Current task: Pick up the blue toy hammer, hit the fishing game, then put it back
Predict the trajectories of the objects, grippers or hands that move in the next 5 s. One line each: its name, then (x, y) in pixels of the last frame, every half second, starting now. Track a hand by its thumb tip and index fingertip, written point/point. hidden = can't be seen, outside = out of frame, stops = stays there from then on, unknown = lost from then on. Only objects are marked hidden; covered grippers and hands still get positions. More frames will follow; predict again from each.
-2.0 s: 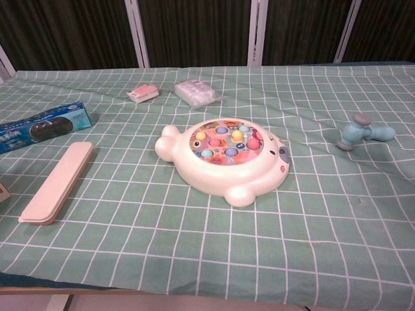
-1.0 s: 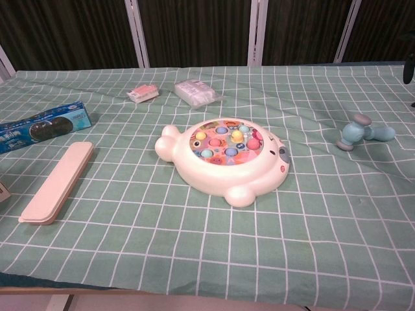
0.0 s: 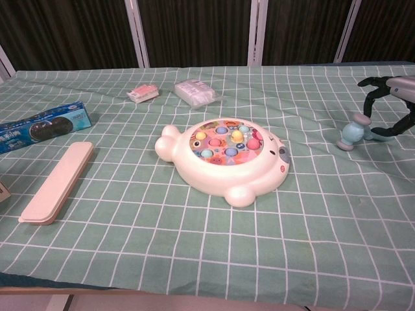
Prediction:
blue toy hammer: (363, 133) (363, 133) (363, 133) (363, 133) (362, 132) (362, 132) (363, 132) (364, 131) (366, 123) (341, 101) (287, 89)
right robot hand: (372, 130)/(367, 118) (364, 133)/(359, 117) (364, 135)/(360, 119) (364, 135)/(360, 119) (363, 135)/(361, 119) (363, 136)/(364, 124) (363, 136)/(366, 127) (363, 135)/(367, 127) (365, 128)/(370, 120) (341, 107)/(344, 97) (290, 95)/(287, 84)

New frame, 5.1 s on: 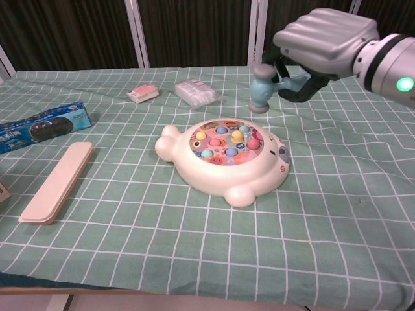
blue toy hammer: (276, 87) (262, 118) (264, 124) (260, 113) (255, 114) (287, 94) (334, 106) (357, 126) (359, 132) (362, 134) (362, 136)
right robot hand: (279, 93)/(276, 81) (267, 121)/(263, 111) (268, 128)/(264, 117) (264, 117)/(261, 106) (259, 117)/(256, 107) (287, 100)/(284, 89) (334, 112)/(332, 101) (357, 131)/(356, 120) (358, 137)/(358, 124) (360, 141)/(359, 127) (366, 143)/(362, 130)

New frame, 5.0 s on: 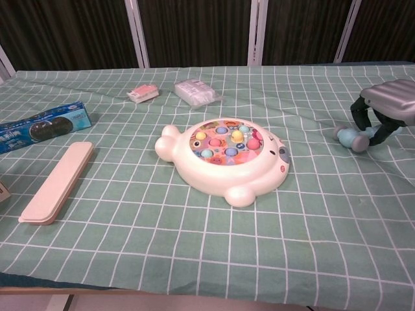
blue toy hammer: (362, 136) (361, 135) (359, 132) (355, 128) (353, 124) (351, 122) stops
right robot hand: (366, 143)/(362, 130) (366, 142)/(362, 127) (364, 138)/(357, 121) (361, 135)/(351, 116) (351, 130)/(347, 112) (352, 125)/(350, 106) (354, 121)/(352, 103) (355, 120)/(353, 102) (366, 108)/(362, 86) outside outside

